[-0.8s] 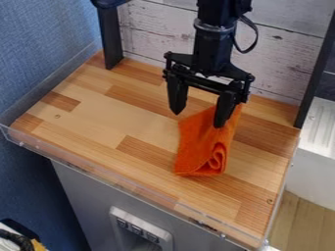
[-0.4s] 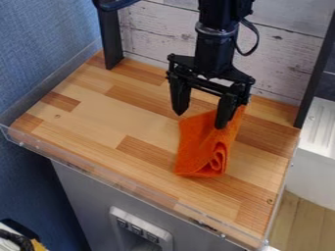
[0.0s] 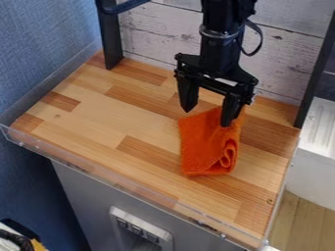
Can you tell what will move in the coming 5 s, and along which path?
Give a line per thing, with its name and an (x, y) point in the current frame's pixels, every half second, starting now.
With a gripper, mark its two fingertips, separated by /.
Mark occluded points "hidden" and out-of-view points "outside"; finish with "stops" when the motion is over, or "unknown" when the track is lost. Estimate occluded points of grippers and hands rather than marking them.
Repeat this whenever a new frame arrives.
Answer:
orange cloth: (210, 141) (215, 144) (219, 146) (222, 148) (220, 147) (220, 147) (220, 147) (220, 147) (221, 149) (222, 151) (222, 153)
black robot gripper: (187, 112)/(225, 126) (196, 125)/(221, 135) (204, 137)/(218, 143) (210, 147)/(216, 150) (205, 144)/(217, 150) (196, 122)/(203, 125) (198, 119)/(203, 121) (201, 126)/(205, 127) (201, 128)/(206, 130) stops

